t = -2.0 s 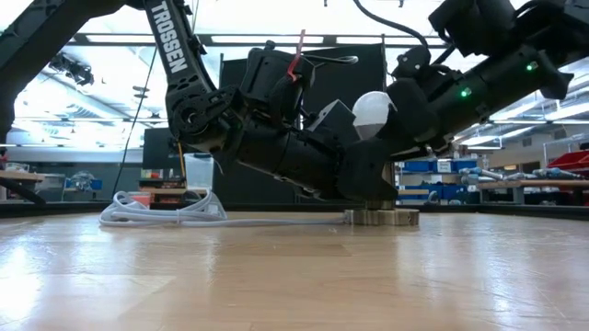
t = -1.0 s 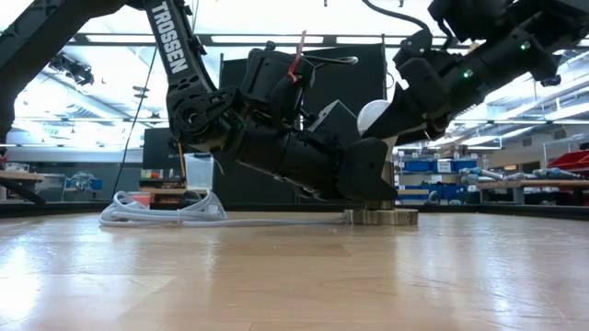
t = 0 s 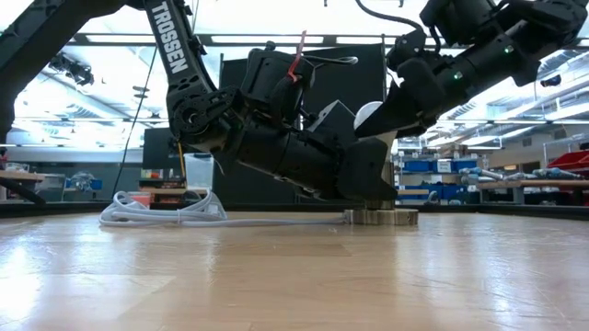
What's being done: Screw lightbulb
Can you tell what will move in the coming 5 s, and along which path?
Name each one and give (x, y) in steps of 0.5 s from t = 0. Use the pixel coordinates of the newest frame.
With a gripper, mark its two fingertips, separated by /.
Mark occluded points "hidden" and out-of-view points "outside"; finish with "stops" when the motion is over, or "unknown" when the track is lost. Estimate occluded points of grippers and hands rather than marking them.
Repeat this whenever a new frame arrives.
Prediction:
robot's right gripper: (357, 134)/(361, 140) (356, 132)/(356, 135) (356, 132)/(357, 136) (356, 133)/(358, 138) (358, 131)/(367, 139) (360, 128)/(373, 139) (356, 121)/(365, 136) (354, 123)/(361, 136) (352, 126)/(356, 139) (358, 120)/(351, 135) (367, 126)/(350, 135)

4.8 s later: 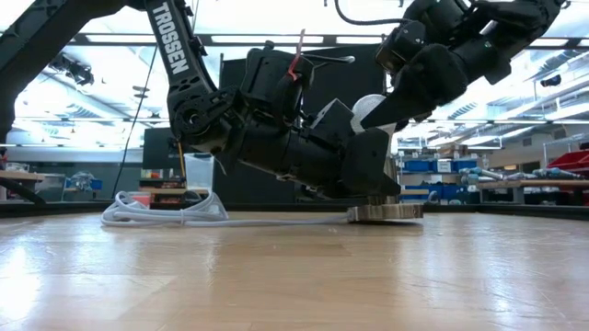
white light bulb: (375, 125) (384, 122) (387, 120) (388, 120) (389, 119) (389, 118) (389, 118) (389, 118) (388, 122) (387, 123) (380, 115)
metal lamp socket with white cord: (384, 192) (393, 193) (401, 193) (402, 193) (403, 193) (403, 193) (403, 193) (403, 193) (399, 195) (394, 192) (389, 185)
robot's left gripper: (382, 188)/(398, 185) (392, 190)/(407, 188) (403, 191)/(416, 189) (404, 192)/(416, 189) (403, 193)/(416, 190) (403, 193)/(416, 190) (403, 193)/(416, 191) (403, 193)/(416, 191) (399, 190)/(413, 188) (392, 184)/(407, 182) (386, 179)/(402, 175)
robot's right gripper: (363, 124)/(351, 136) (379, 127)/(351, 130) (390, 127)/(358, 131) (381, 123)/(351, 132) (384, 123)/(354, 134) (383, 122)/(357, 131) (383, 123)/(357, 133) (381, 124)/(357, 135) (381, 130)/(360, 140) (371, 137)/(359, 146) (361, 139)/(361, 144)

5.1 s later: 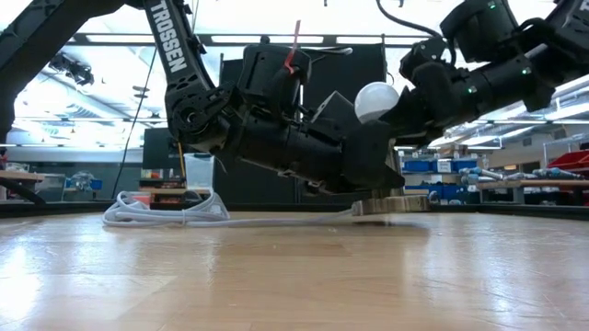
white light bulb: (378, 113) (375, 117) (372, 121) (374, 121) (382, 118) (384, 120) (384, 119) (385, 118) (385, 113) (385, 109) (379, 98)
metal lamp socket with white cord: (388, 183) (389, 183) (390, 183) (392, 184) (397, 184) (400, 187) (401, 187) (401, 187) (400, 183) (398, 179) (396, 163)
robot's left gripper: (385, 179)/(401, 175) (386, 180)/(402, 176) (390, 179)/(406, 175) (391, 180)/(407, 176) (400, 181)/(415, 176) (401, 185)/(415, 180) (402, 186)/(415, 181) (401, 186)/(415, 181) (401, 186)/(415, 181) (400, 184)/(414, 179) (400, 158)/(415, 153)
robot's right gripper: (360, 136)/(362, 142) (361, 148)/(363, 154) (367, 130)/(365, 141) (376, 128)/(372, 138) (388, 134)/(370, 147) (376, 125)/(349, 141) (376, 123)/(346, 134) (371, 125)/(350, 133) (370, 125)/(351, 133) (371, 129)/(354, 138) (365, 125)/(355, 132)

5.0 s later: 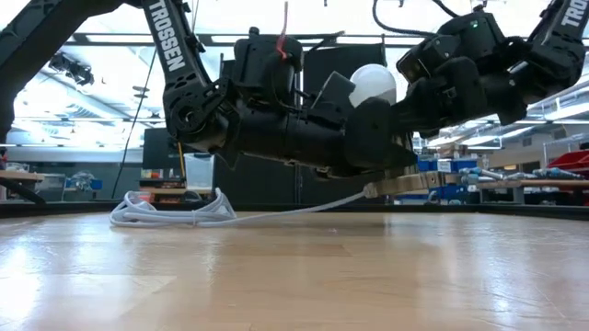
white light bulb: (378, 97) (377, 96) (376, 112) (378, 116) (390, 112) (397, 109) (398, 105) (401, 103) (406, 103) (411, 102) (411, 109)
metal lamp socket with white cord: (396, 162) (396, 161) (392, 178) (394, 183) (408, 190) (417, 191) (419, 190) (418, 191) (417, 191) (416, 191) (410, 192)
robot's left gripper: (400, 157)/(415, 152) (398, 156)/(414, 151) (393, 172)/(409, 168) (393, 179)/(409, 176) (412, 184)/(424, 181) (421, 184)/(431, 180) (424, 182)/(433, 178) (422, 183)/(431, 179) (420, 182)/(430, 179) (420, 182)/(430, 179) (411, 183)/(424, 181)
robot's right gripper: (365, 124)/(354, 131) (360, 126)/(356, 131) (368, 137)/(362, 144) (369, 128)/(367, 138) (384, 116)/(368, 130) (392, 106)/(372, 122) (391, 104)/(373, 121) (388, 102)/(374, 116) (398, 124)/(385, 132) (405, 120)/(393, 131) (402, 133)/(395, 142)

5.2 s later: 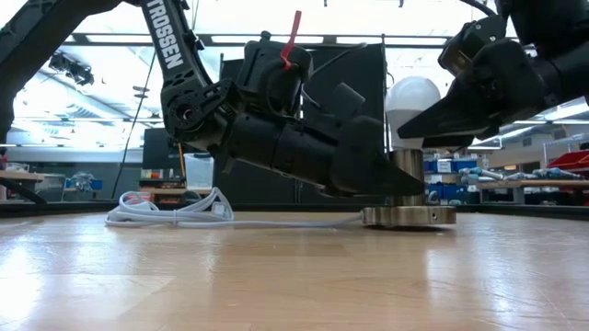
white light bulb: (410, 113) (401, 116) (392, 120) (382, 121) (376, 121) (378, 121) (381, 120) (384, 119) (387, 118) (390, 116) (391, 115)
metal lamp socket with white cord: (408, 192) (401, 190) (393, 189) (389, 189) (388, 190) (389, 190) (390, 190) (393, 191) (396, 191) (399, 191) (403, 190)
robot's left gripper: (409, 183)/(422, 181) (399, 184)/(414, 181) (392, 183)/(408, 180) (386, 182)/(403, 178) (387, 185)/(403, 182) (387, 186)/(404, 183) (388, 187)/(405, 184) (391, 188)/(407, 185) (395, 188)/(411, 185) (401, 189)/(415, 185) (404, 188)/(418, 185)
robot's right gripper: (400, 133)/(395, 143) (388, 135)/(389, 145) (380, 138)/(387, 148) (376, 142)/(385, 153) (381, 145)/(385, 156) (407, 144)/(407, 156) (415, 138)/(409, 138) (403, 116)/(389, 114) (409, 119)/(378, 115) (422, 138)/(376, 129) (416, 133)/(366, 121)

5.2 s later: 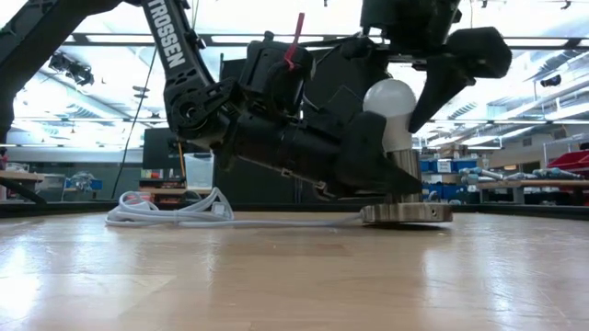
metal lamp socket with white cord: (404, 189) (410, 190) (410, 191) (410, 191) (410, 190) (409, 189) (406, 191) (403, 195) (400, 194) (396, 193) (392, 193)
robot's left gripper: (406, 188)/(420, 184) (409, 189)/(424, 185) (409, 190)/(424, 186) (409, 190)/(424, 186) (408, 190)/(423, 186) (406, 189)/(421, 184) (405, 188)/(421, 185) (404, 189)/(420, 186) (402, 187)/(418, 184) (396, 184)/(414, 182) (391, 183)/(409, 182)
robot's right gripper: (416, 131)/(368, 121) (421, 143)/(372, 141) (413, 136)/(375, 135) (415, 135)/(379, 139) (421, 134)/(391, 140) (420, 132)/(395, 141) (414, 132)/(395, 144) (414, 145)/(395, 156) (407, 143)/(391, 154) (400, 145)/(392, 154) (384, 145)/(391, 155)

